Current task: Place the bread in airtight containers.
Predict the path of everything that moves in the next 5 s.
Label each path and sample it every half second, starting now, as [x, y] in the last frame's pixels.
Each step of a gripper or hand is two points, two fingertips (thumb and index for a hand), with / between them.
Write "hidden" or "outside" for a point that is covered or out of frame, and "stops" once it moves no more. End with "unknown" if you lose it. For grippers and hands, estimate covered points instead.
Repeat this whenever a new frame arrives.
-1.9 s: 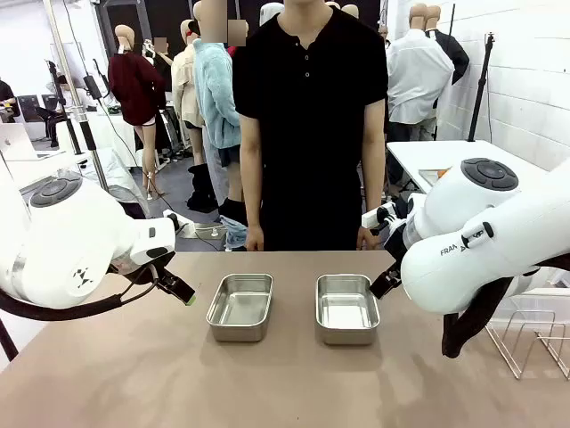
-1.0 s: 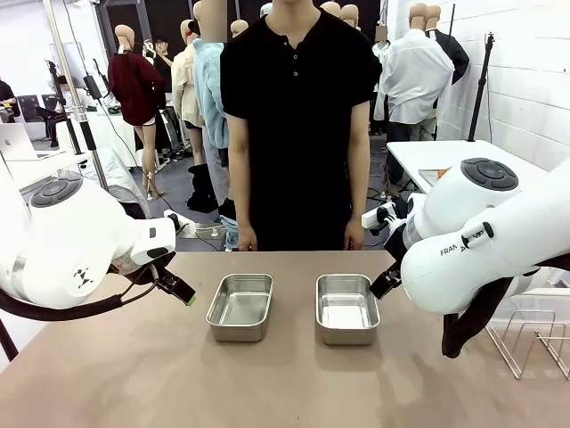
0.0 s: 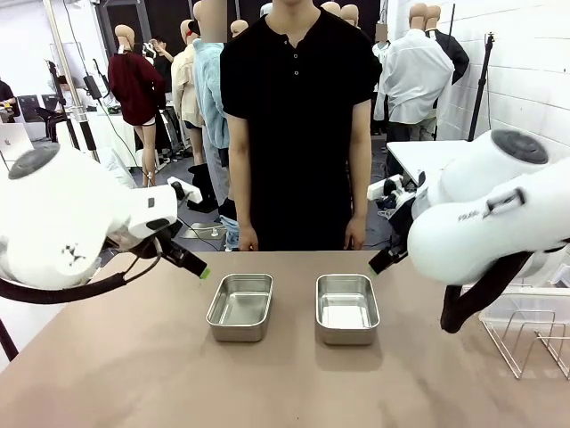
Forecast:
metal baking tray: hidden hidden [465, 185] [465, 185] [465, 185] [465, 185] [465, 185] [468, 185] [472, 184] [442, 187] [361, 194]
croissant: hidden hidden [462, 180] [462, 180] [462, 180] [462, 180] [462, 180] [463, 179] [465, 177] [436, 178] [358, 185]
croissant: hidden hidden [453, 173] [453, 173] [453, 173] [453, 173] [453, 173] [457, 172] [461, 170] [452, 173] [394, 184]
metal tongs: hidden hidden hidden hidden hidden hidden hidden hidden hidden [379, 185] [323, 189]
hand on the left: [256, 251]/[250, 259] [256, 251]/[250, 259] [256, 251]/[250, 259] [255, 252]/[249, 260] [267, 253]/[261, 262] [328, 246]/[324, 255] [436, 199]/[437, 207] [460, 189]/[461, 197] [460, 190]/[459, 199] [405, 189]/[400, 198] [298, 189]/[290, 198]
hand on the right: [346, 248]/[354, 253] [346, 248]/[353, 253] [345, 248]/[353, 252] [347, 243]/[352, 250] [344, 230]/[348, 236] [348, 210]/[353, 220] [390, 167]/[397, 168] [416, 160]/[424, 158] [436, 163]/[444, 161] [445, 165]/[455, 166] [408, 176]/[419, 181]
robot's left gripper: [206, 274]/[178, 257] [187, 242]/[163, 230] [170, 235]/[149, 225] stops
robot's right gripper: [403, 251]/[373, 268] [431, 214]/[403, 224] [444, 211]/[418, 220] stops

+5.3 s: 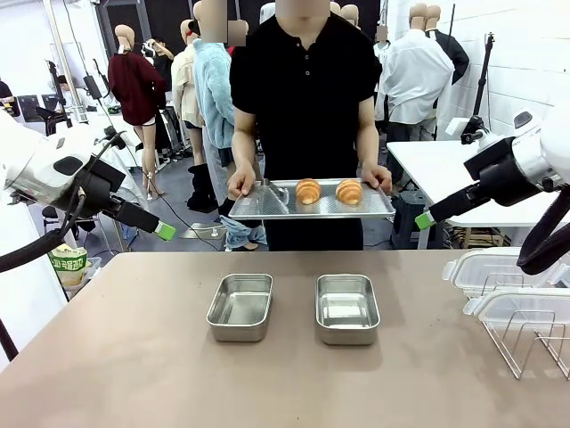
metal baking tray: [312, 199] [299, 197] [289, 196] [294, 199] stops
croissant: [308, 191] [296, 189] [287, 188] [293, 192] stops
croissant: [349, 192] [338, 191] [329, 190] [335, 193] stops
metal tongs: [268, 193] [257, 191] [248, 190] [252, 193] [257, 195] stops
hand on the left: [246, 192]/[237, 198] [233, 190]/[225, 195] [224, 189]/[216, 193] [228, 192]/[220, 197] [233, 194]/[225, 198] stops
hand on the right: [375, 186]/[386, 193] [366, 185]/[376, 191] [358, 184]/[368, 190] [364, 186]/[375, 192] [368, 189]/[379, 195] [367, 189]/[378, 195] [365, 188]/[376, 194] stops
robot's left gripper: [171, 236]/[149, 225] [171, 236]/[149, 225] [171, 236]/[149, 225] [171, 236]/[149, 225] [171, 236]/[149, 225] [173, 239]/[151, 228] [201, 253]/[171, 252] [205, 263]/[169, 267] [211, 273]/[175, 277] [215, 288]/[179, 292] [221, 299]/[185, 301]
robot's right gripper: [445, 214]/[419, 223] [445, 214]/[419, 223] [445, 214]/[419, 223] [445, 214]/[419, 223] [445, 214]/[419, 223] [442, 215]/[415, 223] [398, 229]/[366, 237] [394, 274]/[358, 280] [395, 290]/[357, 295] [392, 296]/[355, 301] [395, 302]/[358, 305]

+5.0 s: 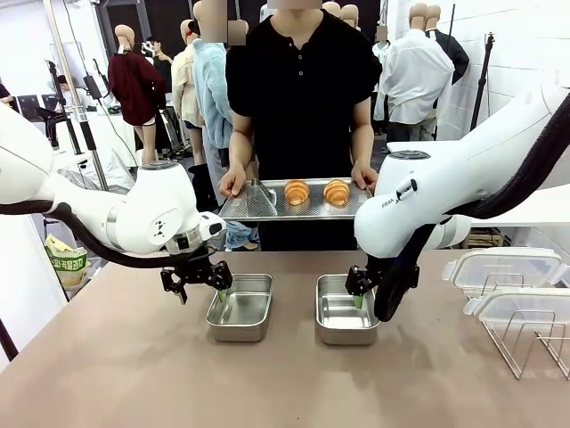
steel container: [240, 308] [240, 308] [240, 308] [240, 308] [240, 308] [240, 308] [240, 308] [240, 308] [236, 308] [231, 308] [229, 295]
robot's left gripper: [221, 299]/[185, 301] [228, 306]/[192, 305] [228, 304]/[192, 303] [224, 301]/[189, 300] [224, 300]/[188, 300] [225, 302]/[189, 302] [226, 303]/[191, 302] [225, 307]/[195, 307] [216, 311]/[203, 310] [211, 310]/[209, 310] [208, 303]/[207, 303]
robot's right gripper: [395, 302]/[358, 305] [395, 302]/[357, 305] [394, 301]/[357, 304] [396, 302]/[357, 303] [395, 304]/[356, 305] [399, 309]/[360, 307] [399, 309]/[360, 307] [394, 312]/[364, 311] [383, 314]/[374, 314] [378, 314]/[377, 314] [377, 310]/[376, 310]

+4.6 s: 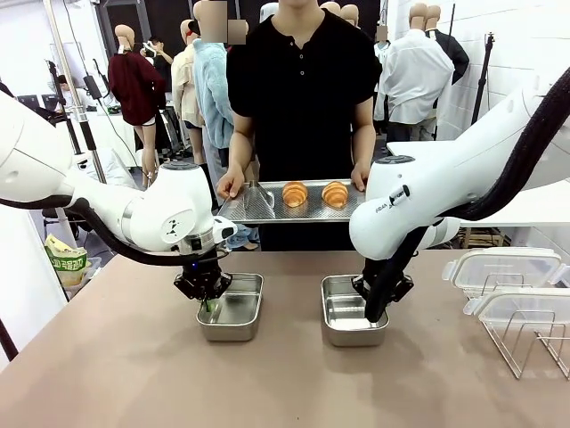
steel container: [231, 308] [228, 292] [229, 271] [228, 258] [228, 245] [227, 233] stops
steel container: [354, 310] [354, 301] [361, 269] [362, 259] [362, 250] [363, 240] stops
metal baking tray: [297, 202] [297, 201] [297, 200] [297, 198] [297, 196] [297, 194] [296, 195] [296, 196] [298, 198] [302, 199] [309, 202]
croissant: [295, 194] [296, 193] [296, 192] [295, 190] [295, 188] [295, 186] [294, 187] [294, 189] [295, 190] [310, 177] [332, 191]
croissant: [335, 194] [336, 193] [335, 193] [335, 191] [335, 189] [335, 187] [335, 187] [335, 189] [336, 190] [341, 189] [348, 189]
metal tongs: [256, 195] [256, 194] [256, 193] [256, 191] [256, 189] [256, 187] [255, 186] [255, 178] [275, 170] [289, 160] [305, 168]
hand on the left: [232, 195]/[225, 199] [233, 194]/[226, 198] [233, 193]/[226, 197] [233, 191]/[226, 195] [233, 189]/[226, 193] [233, 187]/[225, 191] [255, 180]/[236, 187] [266, 170]/[245, 180] [277, 160]/[263, 172] [284, 149]/[274, 163] [300, 154]/[290, 170]
hand on the right: [361, 189]/[370, 194] [361, 188]/[371, 193] [362, 187]/[371, 193] [362, 186]/[372, 191] [362, 184]/[373, 190] [362, 183]/[373, 188] [362, 182]/[374, 188] [362, 183]/[373, 189] [363, 185]/[374, 190] [367, 184]/[377, 188] [371, 183]/[380, 187]
robot's left gripper: [210, 310]/[209, 309] [208, 299]/[207, 299] [207, 277]/[206, 277] [207, 251]/[205, 251] [205, 236]/[203, 236] stops
robot's right gripper: [378, 314]/[377, 314] [378, 306]/[376, 306] [386, 275]/[384, 275] [392, 246]/[391, 246] [390, 241]/[389, 241] stops

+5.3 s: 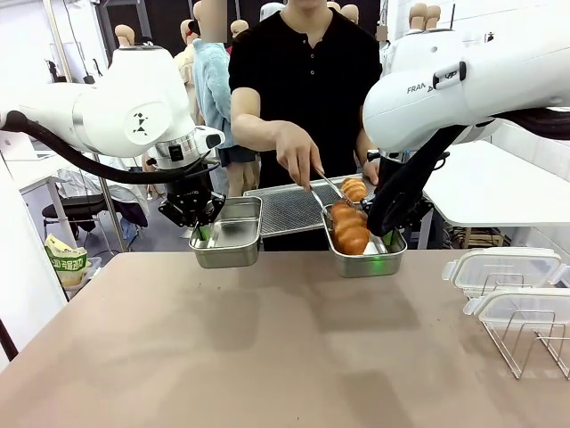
steel container: [363, 240] [363, 240] [363, 240] [363, 241] [363, 241] [370, 263] [374, 291] [371, 311] [371, 321] stops
metal baking tray: [314, 205] [314, 203] [301, 199] [291, 194] [297, 190] stops
croissant: [349, 228] [352, 241] [352, 241] [352, 241] [352, 241] [359, 264] [363, 293] [361, 314] [360, 323] stops
croissant: [354, 190] [354, 187] [336, 186] [324, 184] [334, 182] stops
metal tongs: [322, 190] [309, 160] [284, 176] [265, 188] [270, 181] stops
hand on the left: [322, 171]/[307, 188] [299, 149]/[288, 164] [275, 167]/[262, 180] [254, 180]/[242, 190] [252, 171]/[240, 178] [248, 173]/[239, 181] [246, 177]/[239, 187] stops
hand on the right: [374, 183]/[382, 186] [373, 180]/[382, 185] [358, 178]/[369, 181] [349, 177]/[361, 178] [360, 177]/[372, 180] [368, 179]/[379, 183] [370, 180]/[381, 184] [370, 181]/[382, 184] [368, 181]/[380, 185] stops
robot's right gripper: [389, 242]/[388, 242] [389, 242]/[388, 242] [389, 242]/[388, 242] [389, 242]/[388, 242] [389, 242]/[388, 242] [397, 263]/[396, 263] [398, 299]/[397, 299] [396, 316]/[394, 316] [397, 323]/[394, 323] [406, 320]/[384, 320] [416, 317]/[376, 316]

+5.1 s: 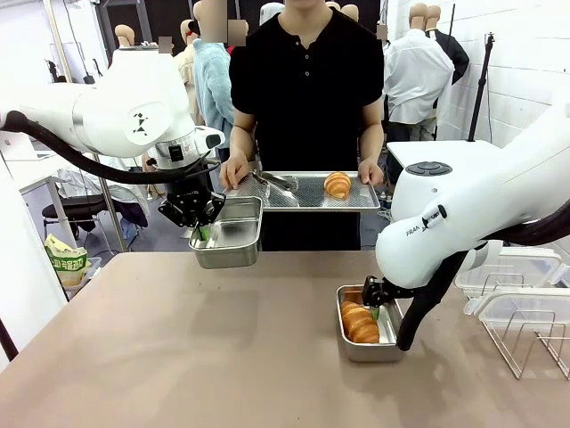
metal baking tray: [298, 191] [297, 190] [291, 191] [281, 193] [276, 194] [282, 197] [286, 197] [289, 196] [281, 192] [273, 187] [277, 185]
croissant: [338, 185] [336, 184] [330, 184] [319, 185] [312, 183] [313, 172] [280, 200] [246, 227] [239, 233] stops
metal tongs: [272, 181] [270, 181] [267, 174] [277, 165] [297, 163] [293, 159] [267, 164] [241, 170] [248, 175] [260, 178] [265, 177]
hand on the left: [242, 178]/[235, 188] [251, 172]/[240, 182] [267, 161]/[250, 172] [278, 157]/[263, 170] [293, 152]/[281, 165] [287, 146]/[280, 160] [266, 150]/[253, 160] [245, 154]/[225, 160] [248, 162]/[231, 171] [252, 168]/[239, 179] [236, 163]/[224, 169]
hand on the right: [365, 182]/[377, 185] [364, 182]/[375, 184] [358, 182]/[369, 185] [348, 182]/[359, 187] [342, 182]/[352, 187] [347, 183]/[357, 187] [349, 182]/[359, 186] [351, 181]/[361, 186] [342, 177]/[352, 181] [334, 174]/[344, 177] [339, 172]/[350, 177]
robot's right gripper: [417, 317]/[375, 316] [417, 317]/[375, 316] [417, 317]/[375, 316] [426, 285]/[382, 285] [431, 261]/[386, 260] [429, 257]/[385, 255] stops

